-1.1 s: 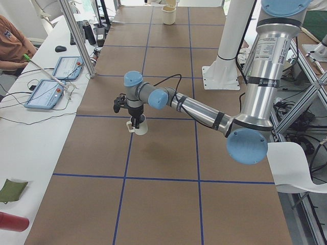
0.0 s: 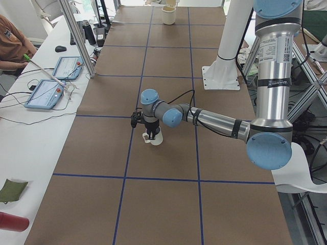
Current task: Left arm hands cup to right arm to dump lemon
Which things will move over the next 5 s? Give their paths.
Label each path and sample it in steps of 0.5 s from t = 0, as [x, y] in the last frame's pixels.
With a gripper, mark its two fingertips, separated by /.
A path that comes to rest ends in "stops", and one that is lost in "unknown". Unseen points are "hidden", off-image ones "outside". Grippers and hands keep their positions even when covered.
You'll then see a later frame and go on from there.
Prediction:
robot's left gripper: [153, 139]/[153, 139] [153, 141]/[154, 136] [150, 139]/[153, 127] [135, 139]/[141, 126] [127, 152]/[134, 136] [126, 168]/[132, 151] [126, 171]/[132, 154] stops
robot's right gripper: [159, 0]/outside [161, 0]/outside outside outside outside outside [162, 1]/outside [161, 2]/outside [160, 2]/outside [162, 1]/outside [163, 1]/outside

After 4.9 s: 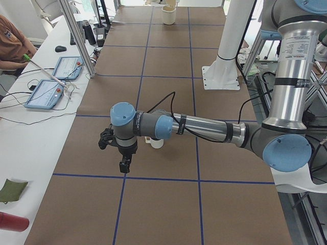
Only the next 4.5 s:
robot's left gripper: [127, 171]/[133, 154] [131, 175]/[137, 158] stops

